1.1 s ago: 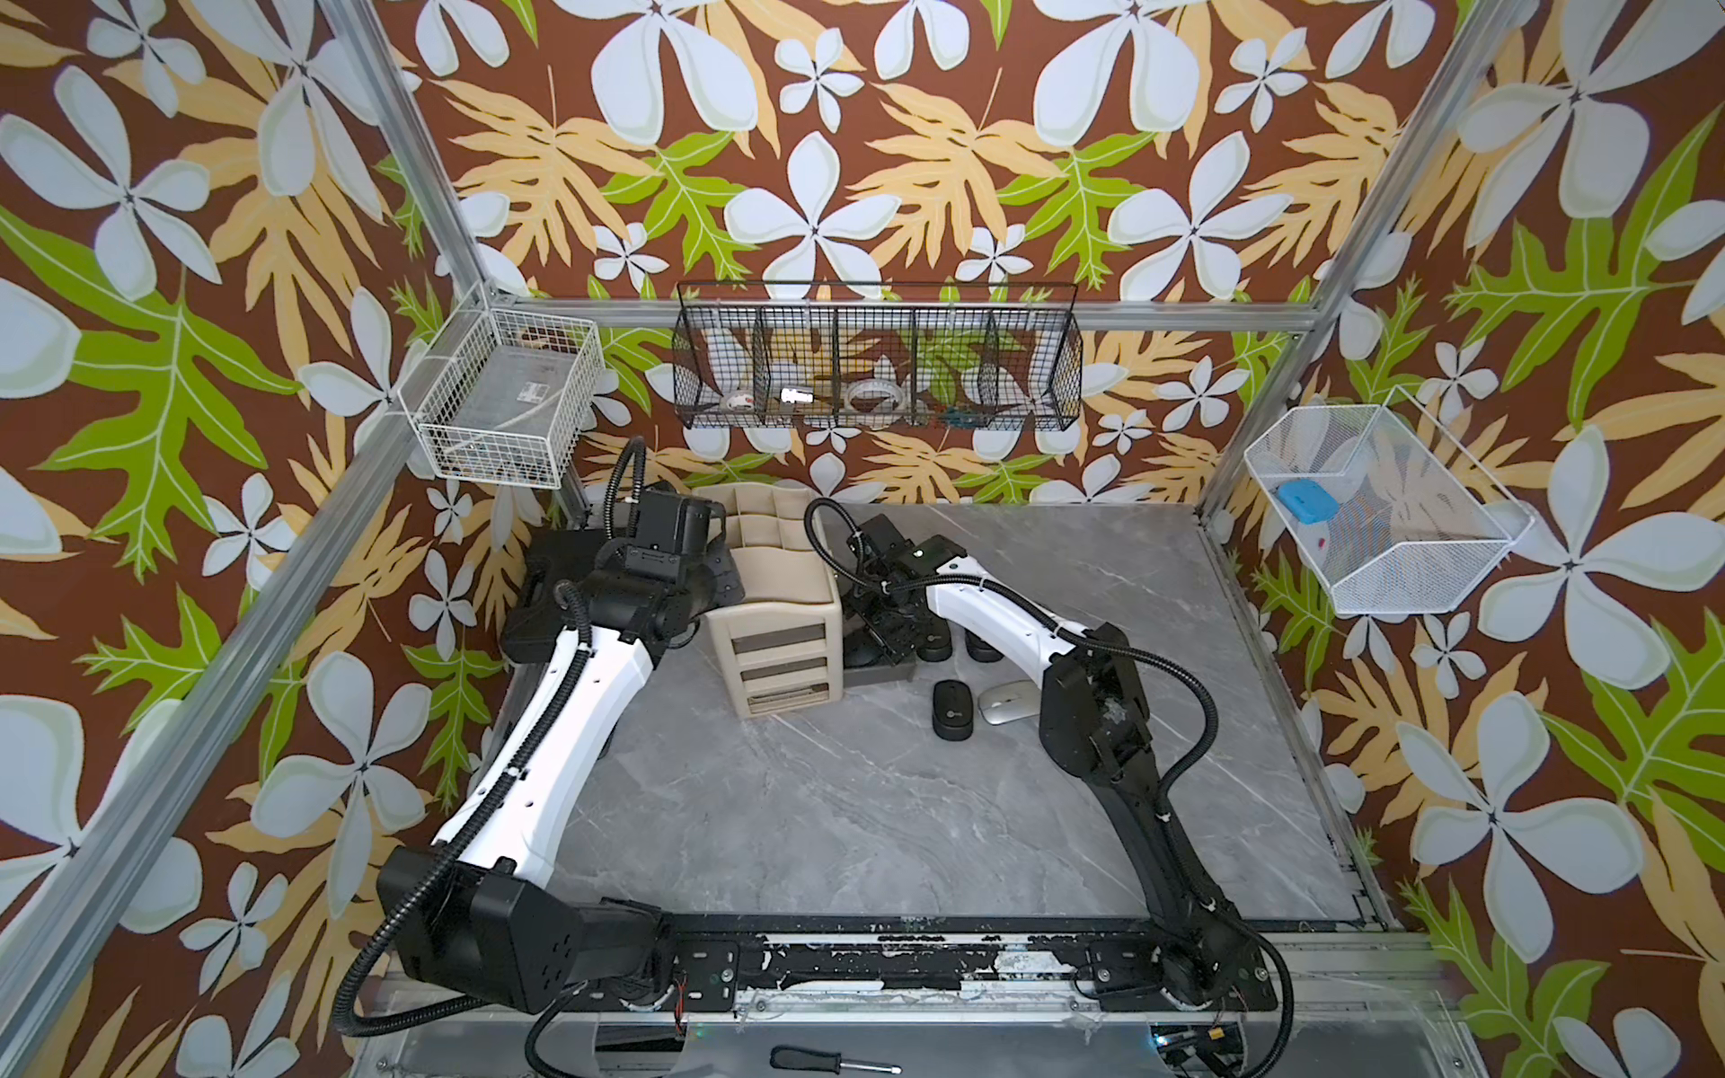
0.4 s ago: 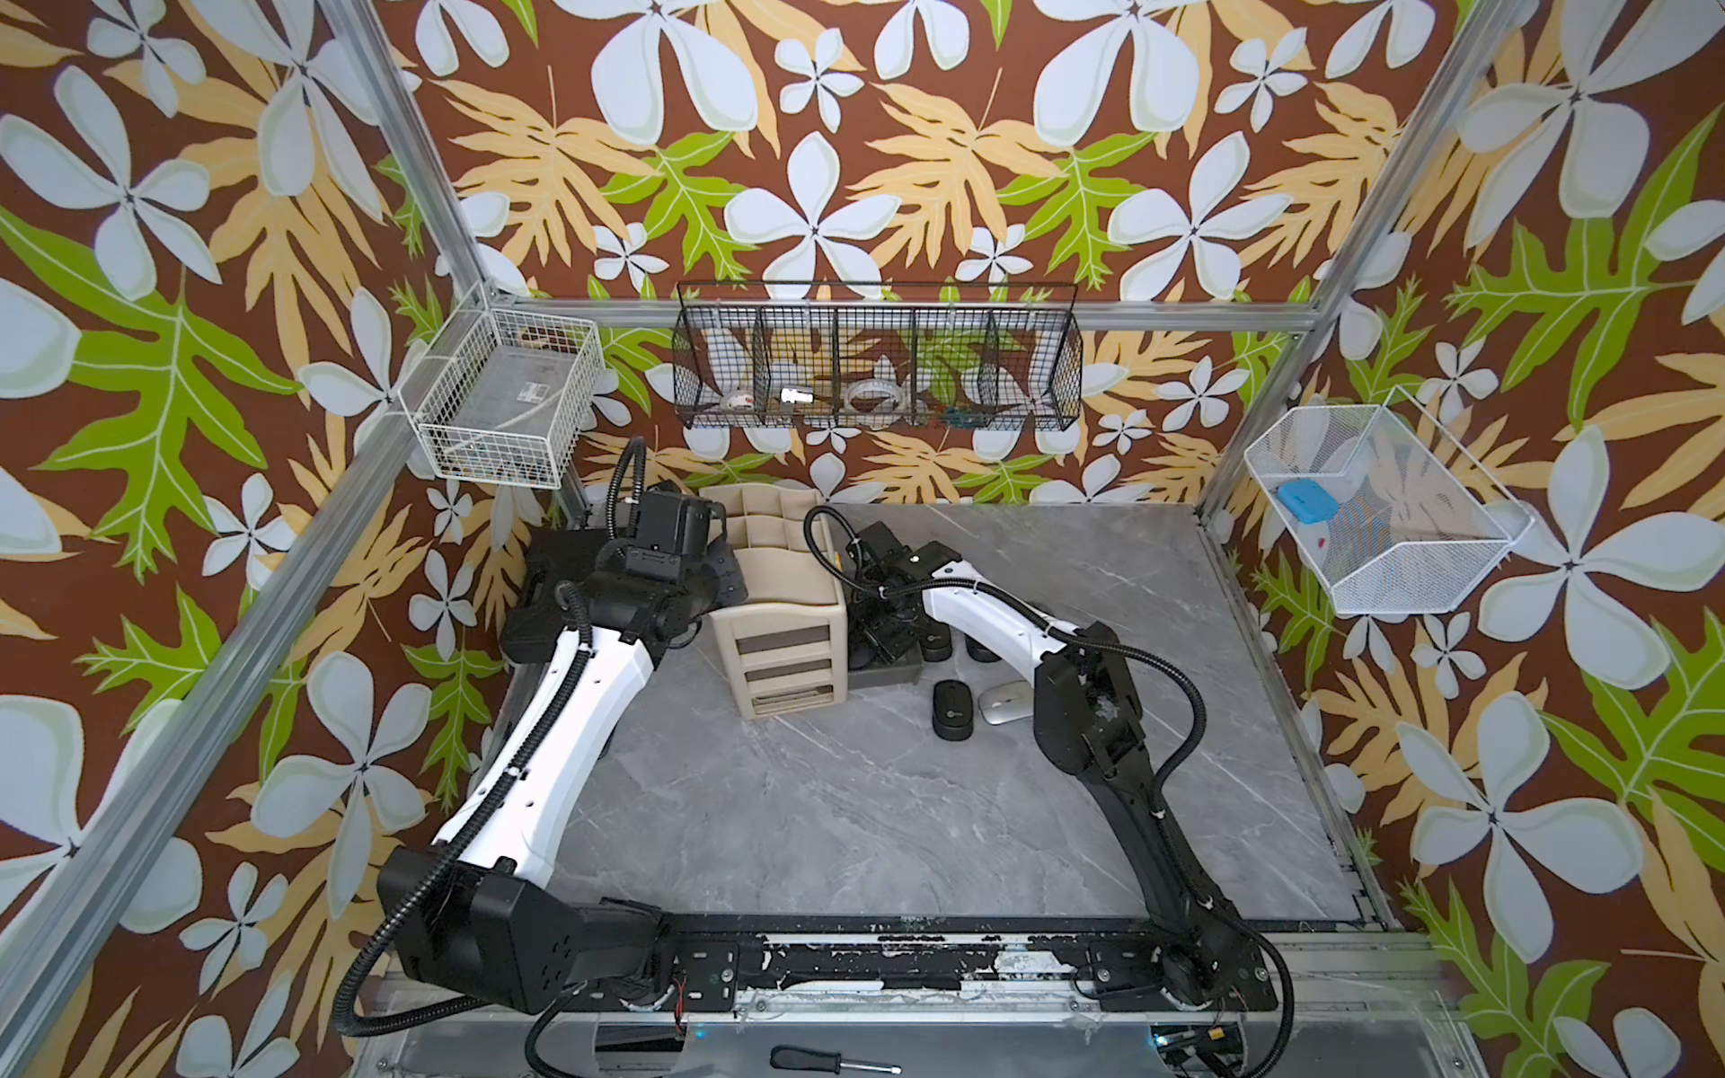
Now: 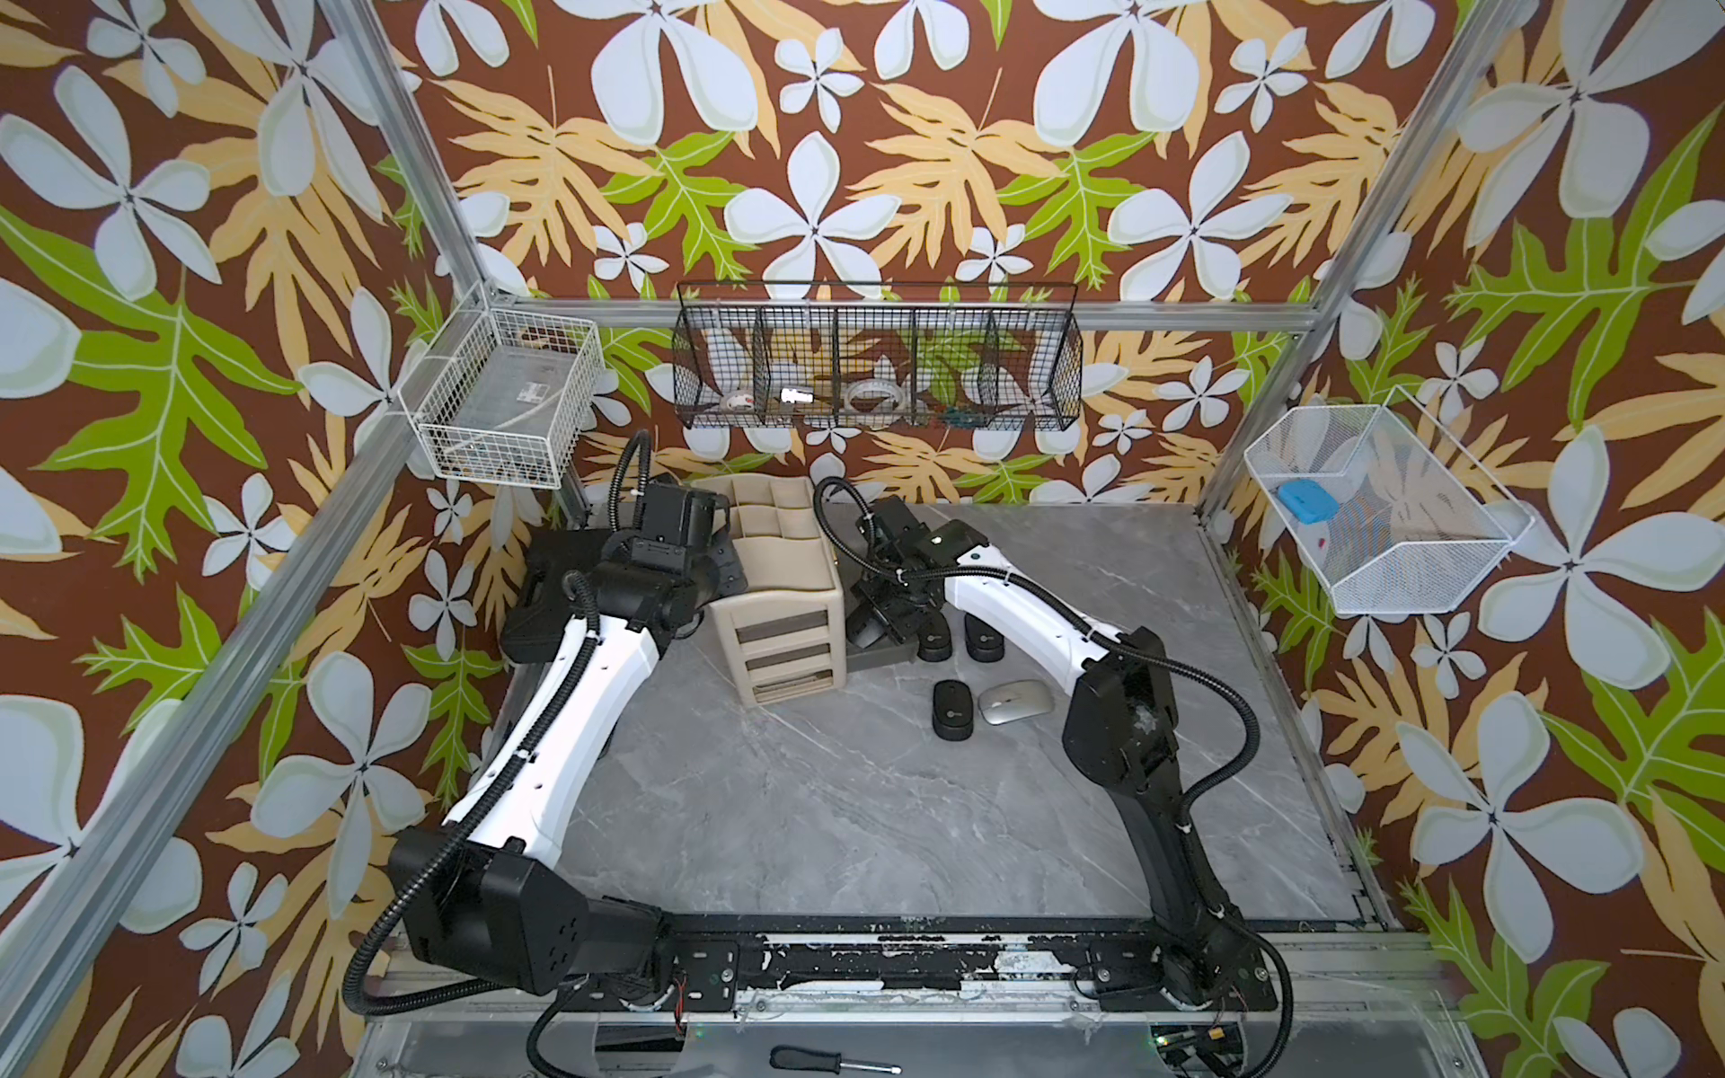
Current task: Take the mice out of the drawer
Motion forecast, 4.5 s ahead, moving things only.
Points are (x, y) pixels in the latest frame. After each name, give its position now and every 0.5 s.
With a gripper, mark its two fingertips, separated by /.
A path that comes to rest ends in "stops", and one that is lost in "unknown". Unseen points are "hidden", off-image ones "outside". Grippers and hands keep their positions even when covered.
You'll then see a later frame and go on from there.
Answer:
black computer mouse: (868, 623) (995, 606) (1105, 687) (1099, 687) (1097, 687) (1097, 687) hidden (1097, 687) stops
translucent grey drawer: (871, 612) (871, 620) (876, 637) (874, 644) (870, 649) (865, 652) (821, 649) (807, 637) stops
robot's left gripper: (710, 566)/(715, 564) (712, 569)/(718, 568) (717, 576)/(722, 575) (714, 580)/(719, 579) (701, 589)/(706, 588) (703, 588)/(709, 587) (713, 587)/(717, 586) (714, 575)/(731, 570) (631, 531)/(710, 511) (563, 698)/(625, 653)
robot's right gripper: (864, 602)/(889, 631) (995, 586)/(1016, 620) (1109, 673)/(1124, 711) (1094, 659)/(1118, 714) (990, 612)/(1022, 633) (923, 662)/(934, 665) (856, 674)/(862, 675) (873, 665)/(884, 667) (1020, 594)/(1072, 606) (1145, 679)/(1216, 704)

